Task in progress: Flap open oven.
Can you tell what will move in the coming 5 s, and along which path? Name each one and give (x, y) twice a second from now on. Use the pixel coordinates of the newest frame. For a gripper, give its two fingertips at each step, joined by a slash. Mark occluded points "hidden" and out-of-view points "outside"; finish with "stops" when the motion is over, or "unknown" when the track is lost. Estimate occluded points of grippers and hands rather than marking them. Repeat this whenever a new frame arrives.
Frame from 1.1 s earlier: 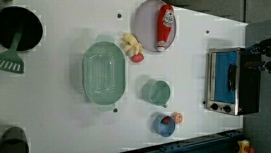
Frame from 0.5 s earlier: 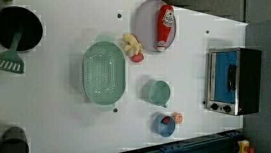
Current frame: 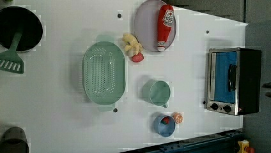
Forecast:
blue oven door with black handle: (225, 77) (225, 77) (225, 77) (225, 77) (225, 77) (225, 77) (224, 77) (222, 77) (218, 77) (208, 77) (202, 76)
robot gripper: (263, 86)/(265, 94) (252, 95)/(254, 98) (254, 92)/(258, 94) (250, 87)/(255, 88) (240, 83)/(244, 84) (231, 80)/(236, 81) (230, 79)/(235, 80) (224, 78)/(229, 79) (215, 78)/(219, 79) (197, 78)/(201, 79) (191, 78)/(195, 79)

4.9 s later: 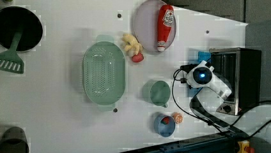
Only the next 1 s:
robot gripper: (191, 79)/(195, 80) (192, 73)/(197, 74) (207, 58)/(214, 61)

